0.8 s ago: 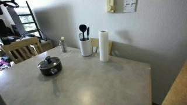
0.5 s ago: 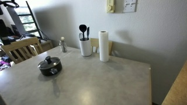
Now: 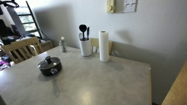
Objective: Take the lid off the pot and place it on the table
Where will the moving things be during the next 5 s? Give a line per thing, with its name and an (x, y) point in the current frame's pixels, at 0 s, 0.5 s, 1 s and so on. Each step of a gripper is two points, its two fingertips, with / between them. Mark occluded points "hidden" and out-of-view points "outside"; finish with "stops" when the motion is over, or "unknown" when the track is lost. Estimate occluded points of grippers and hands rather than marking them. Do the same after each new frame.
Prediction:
gripper: (8, 44)/(1, 39) (20, 44)/(11, 41) (38, 47)/(26, 46) (39, 45)/(27, 46) (46, 43)/(32, 45) (54, 46)/(41, 49) (53, 47)/(41, 49) (53, 50)/(41, 52) (52, 56)/(40, 57) (53, 57)/(42, 59) (51, 60)/(43, 61)

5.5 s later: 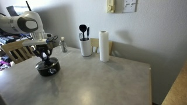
glass pot lid with black knob: (47, 63) (45, 60) (46, 58) (52, 59) (60, 64) (70, 69) (76, 75) (81, 82) (83, 84) (84, 87) (84, 87)
gripper: (49, 60)/(44, 61) (48, 58)/(43, 59) (48, 53)/(43, 54) (54, 56)/(48, 57) (61, 57)/(56, 58) (73, 62)/(66, 64) (80, 69)/(73, 71) (84, 77)/(78, 79) (86, 80)/(80, 82) (86, 82)/(80, 84) (87, 81)/(80, 84)

